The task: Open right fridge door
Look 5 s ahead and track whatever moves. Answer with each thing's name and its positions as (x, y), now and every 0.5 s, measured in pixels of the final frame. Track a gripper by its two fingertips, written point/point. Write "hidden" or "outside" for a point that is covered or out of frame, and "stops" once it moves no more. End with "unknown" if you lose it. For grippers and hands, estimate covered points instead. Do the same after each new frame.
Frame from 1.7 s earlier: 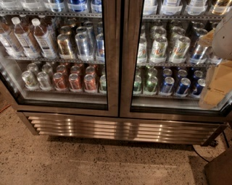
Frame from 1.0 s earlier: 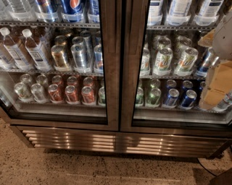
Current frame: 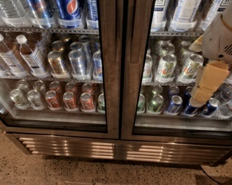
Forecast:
gripper: (189, 48)/(194, 106) (186, 53)/(195, 107) (182, 57)/(196, 109) (180, 60)/(196, 110) (179, 65)/(195, 120) (180, 79)/(197, 139) (181, 85)/(202, 146) (179, 85)/(208, 146) (174, 82)/(207, 143) (169, 82)/(203, 143) (156, 80)/(191, 143)

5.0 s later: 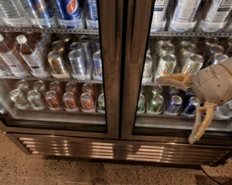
gripper: (156, 80)/(191, 143) (152, 79)/(188, 142) (147, 78)/(185, 141) (143, 77)/(181, 140) (143, 76)/(178, 139) (145, 74)/(176, 137) (150, 71)/(174, 136) (156, 68)/(172, 135) (159, 67)/(171, 135) (162, 62)/(171, 132) (167, 48)/(174, 125)

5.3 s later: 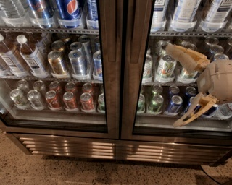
steel-framed glass fridge door: (178, 71) (178, 71) (178, 71) (178, 71) (178, 71) (183, 74) (198, 82) stops
gripper: (167, 48)/(174, 125) (166, 47)/(175, 123) (165, 46)/(178, 116) (165, 43)/(177, 111) (166, 35)/(176, 96) (158, 36)/(168, 99) (158, 40)/(165, 99) (157, 41)/(161, 94) (156, 41)/(149, 77) (155, 42)/(148, 64) (155, 42)/(149, 59)

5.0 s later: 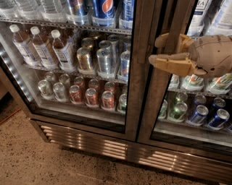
steel-framed glass fridge door: (197, 82) (195, 77) (192, 73) (191, 70) (191, 68) (192, 67) (192, 66) (191, 65) (190, 65) stops
gripper: (155, 42)/(149, 59) (152, 41)/(148, 60) (152, 41)/(148, 60) (154, 41)/(148, 60) (156, 41)/(150, 59) (157, 41)/(152, 58) (159, 41)/(155, 57) (165, 37)/(165, 69) (171, 32)/(175, 82) (182, 30)/(187, 92) (191, 29)/(192, 92)

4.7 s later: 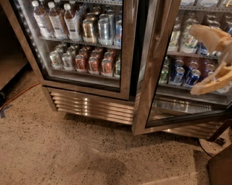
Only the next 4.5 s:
steel-framed glass fridge door: (189, 64) (191, 63) (192, 63) (192, 63) (191, 62) (190, 62) (192, 63) (193, 63) (195, 65) (197, 66)
gripper: (190, 30)/(191, 92) (191, 29)/(192, 92) (185, 36)/(186, 94) (175, 47)/(175, 98) (169, 54)/(168, 102) (167, 56)/(167, 103) (183, 55)/(180, 100) (196, 54)/(192, 98) (192, 63)/(188, 106) (194, 85)/(195, 141)

